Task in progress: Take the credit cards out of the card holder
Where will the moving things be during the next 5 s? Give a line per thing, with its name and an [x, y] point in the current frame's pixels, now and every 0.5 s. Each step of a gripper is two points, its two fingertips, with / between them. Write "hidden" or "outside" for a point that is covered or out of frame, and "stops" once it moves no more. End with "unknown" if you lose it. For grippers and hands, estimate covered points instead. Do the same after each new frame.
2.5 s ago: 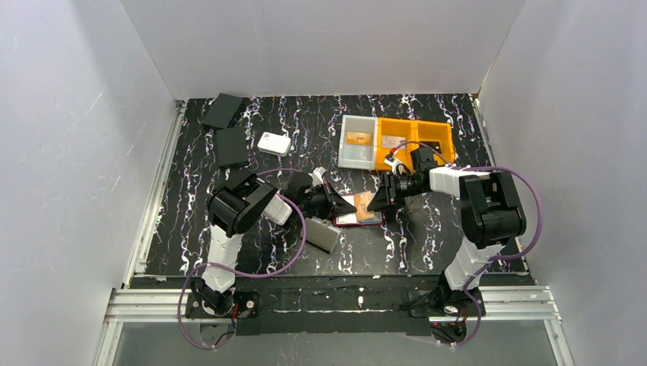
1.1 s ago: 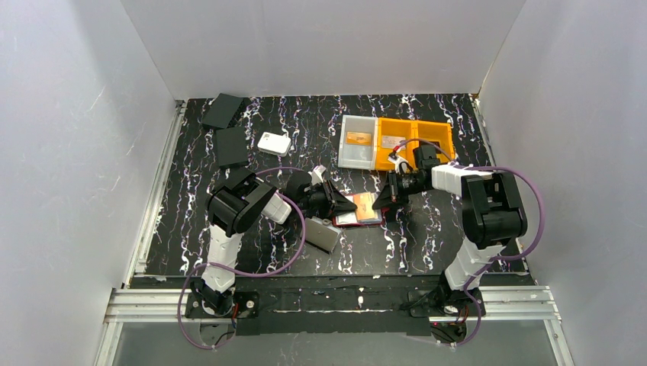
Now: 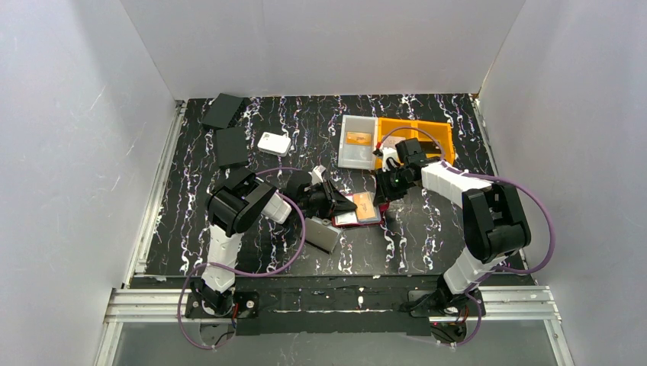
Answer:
robot's right gripper: [376, 203]/[378, 203] [375, 203]/[377, 203] [374, 203]/[377, 201] [371, 197]/[376, 193] [368, 195]/[374, 191] [365, 197]/[370, 193] [372, 205]/[377, 200] [374, 208]/[378, 203] [376, 214]/[380, 210] [379, 210]/[382, 207] [383, 206]/[387, 203]

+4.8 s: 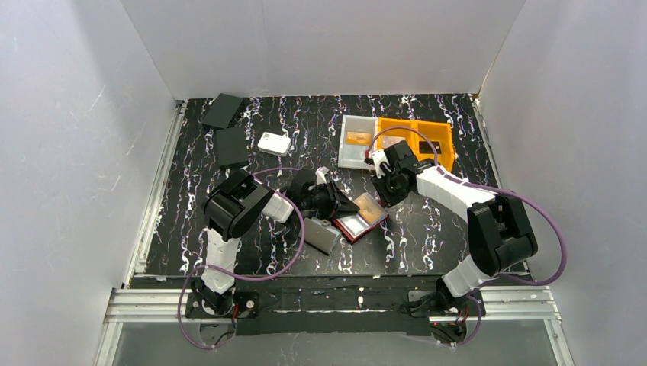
robot's right gripper: [383, 206]/[387, 203] [378, 206]/[382, 204] [380, 203]/[384, 201] [377, 208]/[380, 205] [371, 209]/[374, 206] [365, 215]/[368, 213] [372, 208]/[380, 205] [367, 211]/[373, 210] [367, 210]/[370, 209] [366, 209]/[369, 209] [368, 205]/[373, 204]

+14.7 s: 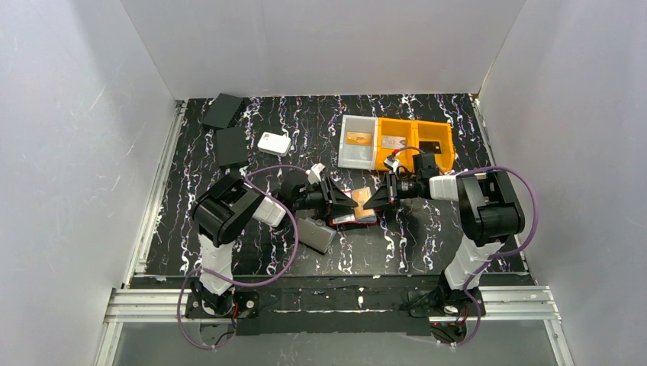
robot's right gripper: [364, 206]/[364, 206] [363, 207]/[363, 207] [364, 211]/[364, 212] [364, 211]/[364, 212] [364, 212]/[364, 212] [361, 212]/[364, 215] [369, 206]/[374, 209] [376, 202]/[382, 203] [370, 207]/[375, 209] stops

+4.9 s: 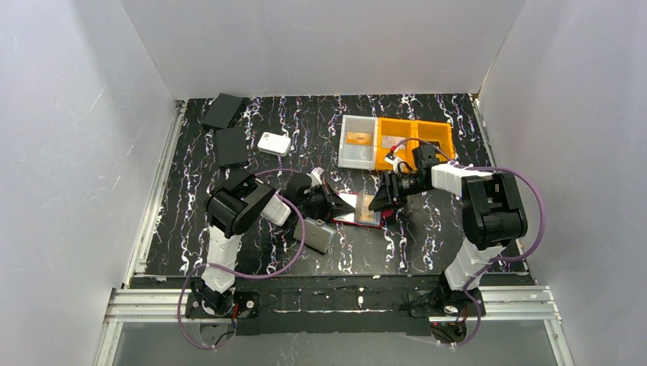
red card holder: [359, 210] [359, 210] [359, 210] [357, 209] [356, 206] [356, 205] [355, 204] [355, 203] [354, 203] [353, 200] [355, 193]
orange credit card: [366, 208] [363, 206] [362, 205] [362, 205] [362, 203] [364, 201] [364, 201] [363, 200] [362, 200] [363, 197] [365, 188]

